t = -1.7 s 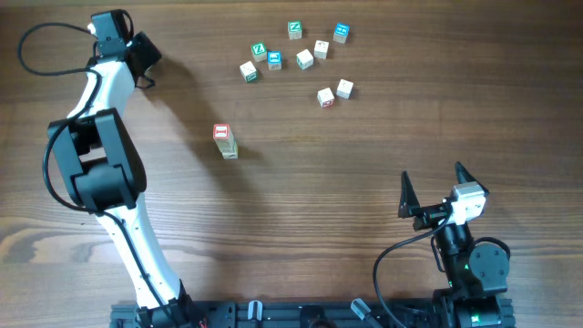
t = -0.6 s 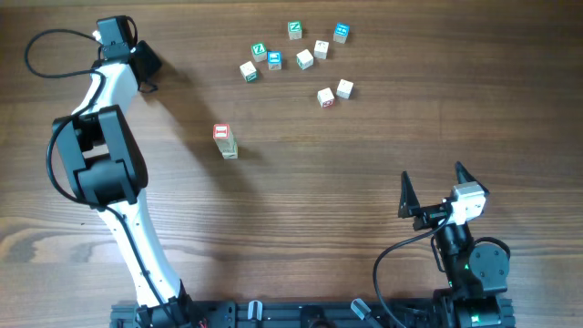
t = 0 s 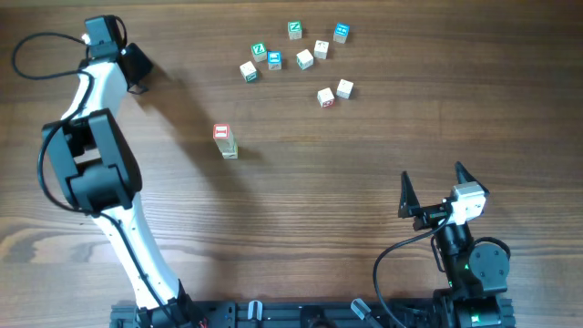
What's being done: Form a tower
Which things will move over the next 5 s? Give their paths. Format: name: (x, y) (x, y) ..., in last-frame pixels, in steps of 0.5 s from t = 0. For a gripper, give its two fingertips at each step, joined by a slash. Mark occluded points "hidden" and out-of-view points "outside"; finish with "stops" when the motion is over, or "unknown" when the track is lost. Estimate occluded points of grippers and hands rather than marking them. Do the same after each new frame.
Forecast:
white letter block: hidden (123, 117) (148, 120) hidden hidden hidden hidden hidden hidden hidden (129, 142)
robot's left gripper: (131, 72)/(140, 65) (114, 98)/(121, 92) (154, 123)/(163, 119) (134, 105)/(143, 101) (136, 133)/(143, 128) (117, 145)/(139, 131) (117, 145)/(130, 135) (119, 142)/(130, 133) (108, 150)/(132, 129) (106, 144)/(128, 123) (118, 147)/(133, 133)

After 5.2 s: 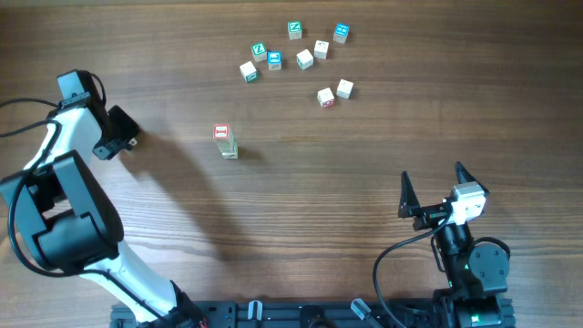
robot's left gripper: (118, 146)/(132, 133) (123, 141)/(126, 138) (83, 90)/(87, 86) (159, 95)/(166, 92) (212, 122)/(219, 121) (216, 126)/(223, 125) (216, 127)/(223, 127) (215, 122)/(222, 122) (215, 124)/(222, 124) stops

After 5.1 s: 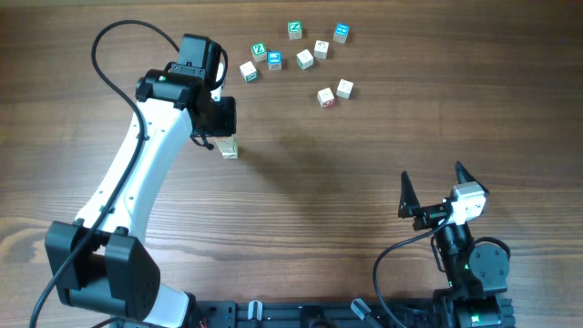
robot's left gripper: (211, 125)/(225, 125) (208, 125)/(229, 125) (193, 119)/(239, 116) (165, 108)/(208, 93) (158, 109)/(201, 93) (158, 109)/(201, 93) (158, 109)/(201, 93) (147, 100)/(193, 83) (70, 122)/(133, 103) (92, 212)/(152, 193) (107, 261)/(165, 241)

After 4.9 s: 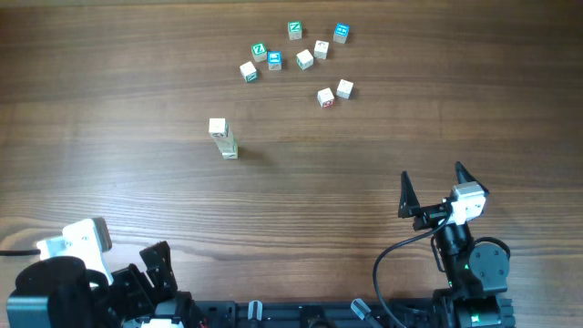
robot's left gripper: (106, 262)/(165, 242) (78, 120)/(138, 107) (54, 164)/(118, 161) (79, 171)/(136, 166) (125, 165)/(172, 159) (148, 179)/(190, 169) (148, 179)/(190, 169) (148, 179)/(190, 169) (150, 180)/(196, 175) (149, 179)/(197, 175) (143, 177)/(192, 172)

